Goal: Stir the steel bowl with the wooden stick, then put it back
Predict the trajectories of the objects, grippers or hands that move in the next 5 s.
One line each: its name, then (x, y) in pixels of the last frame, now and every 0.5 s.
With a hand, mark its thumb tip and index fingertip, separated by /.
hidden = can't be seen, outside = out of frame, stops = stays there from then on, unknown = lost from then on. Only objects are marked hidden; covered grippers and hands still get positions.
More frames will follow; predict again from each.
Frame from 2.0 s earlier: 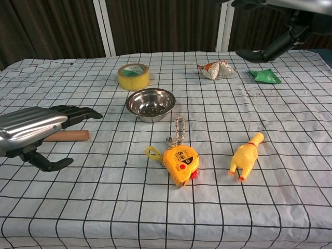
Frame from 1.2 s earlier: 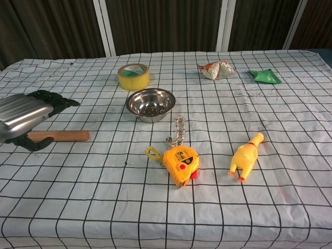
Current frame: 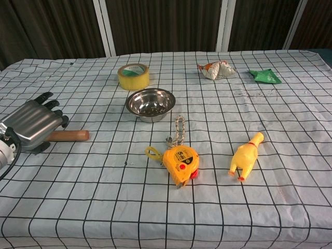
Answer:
wooden stick: (43, 136) (43, 136) (45, 118) (38, 93) (24, 94) (17, 104) (15, 106) (14, 106) (18, 99) (24, 87) (21, 87)
left robot hand: (49, 144)/(65, 126) (56, 143)/(68, 129) (59, 123)/(66, 107) (45, 95)/(38, 82) (24, 91)/(14, 82) (11, 96)/(11, 87) (11, 90)/(15, 72) (17, 77)/(20, 68) (28, 65)/(35, 68) (36, 58)/(37, 68) (38, 61)/(31, 73)

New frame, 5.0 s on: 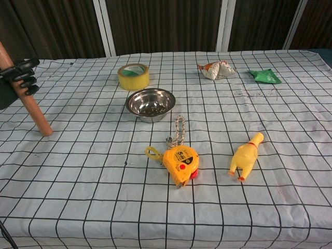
wooden stick: (21, 87) (25, 66) (114, 46) (137, 59) (141, 68) (143, 66) (142, 64) (133, 44) (76, 61) (46, 125) (54, 135)
left robot hand: (38, 61)/(31, 73) (26, 37)/(22, 48) (125, 23)/(112, 31) (153, 43)/(137, 50) (156, 56)/(141, 61) (158, 56)/(143, 60) (158, 54)/(142, 58) (149, 34)/(134, 39) (95, 75)/(80, 70) (62, 141)/(60, 132) (69, 154)/(87, 116)

